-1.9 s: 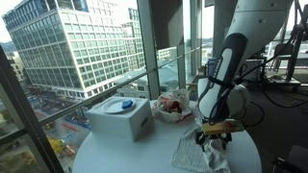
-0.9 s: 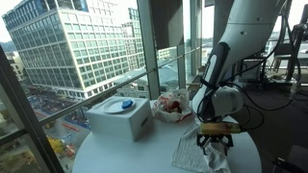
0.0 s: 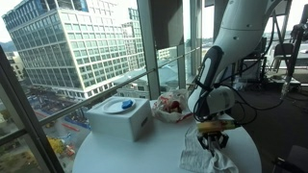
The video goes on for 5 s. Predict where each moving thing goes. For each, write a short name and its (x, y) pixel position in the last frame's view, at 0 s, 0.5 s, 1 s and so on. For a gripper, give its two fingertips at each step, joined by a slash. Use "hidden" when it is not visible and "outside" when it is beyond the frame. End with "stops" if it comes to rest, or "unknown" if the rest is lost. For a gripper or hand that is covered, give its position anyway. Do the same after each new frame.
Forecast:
white towel: (207, 154) (212, 153) (217, 152) (222, 152) (220, 149) (219, 147) (218, 147) (219, 148) (219, 148) (218, 147) (218, 146)
gripper: (220, 156)/(213, 156) (225, 142)/(223, 143) (227, 137)/(226, 138) (231, 135)/(229, 138) (213, 120)/(207, 132) (207, 117)/(196, 129) (212, 127)/(199, 136) (215, 133)/(202, 140) (218, 132)/(205, 141) (222, 130)/(208, 137) (226, 130)/(210, 133)

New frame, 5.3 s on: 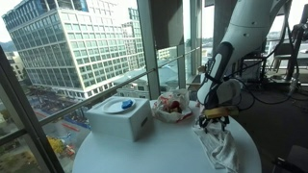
gripper: (223, 130)/(207, 133) (229, 130)/(213, 133) (230, 134)/(214, 136) (228, 138)/(217, 140) (227, 135)/(225, 136) (226, 127)/(225, 127) (219, 124)/(219, 125) (210, 129)/(209, 130) (206, 130)/(203, 134) (207, 120)/(197, 130) (215, 126)/(202, 138)

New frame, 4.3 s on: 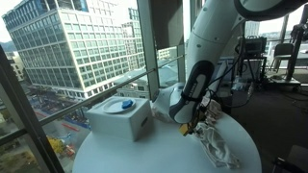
white towel: (216, 144) (216, 144) (216, 145) (215, 145) (214, 145) (213, 146) (213, 145) (212, 143) (209, 133) (207, 121) (204, 117)
gripper: (207, 124)/(199, 132) (211, 122)/(199, 133) (225, 139)/(212, 150) (229, 148)/(215, 159) (229, 151)/(214, 160) (226, 153)/(215, 158) (223, 155)/(220, 157) (220, 153)/(217, 155) (215, 137)/(212, 138) (213, 111)/(210, 112) (213, 89)/(210, 90)

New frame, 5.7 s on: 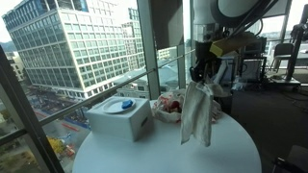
white towel: (199, 111) (195, 115) (196, 122) (196, 130) (197, 139) (198, 147) (198, 153) stops
gripper: (206, 84)/(203, 85) (198, 93)/(195, 95) (203, 100)/(201, 102) (218, 108)/(216, 111) (208, 116)/(207, 118) (197, 128)/(195, 130) (201, 138)/(199, 141) (201, 149)/(199, 151) (201, 150)/(197, 156) (207, 131)/(196, 143) (209, 114)/(197, 125)

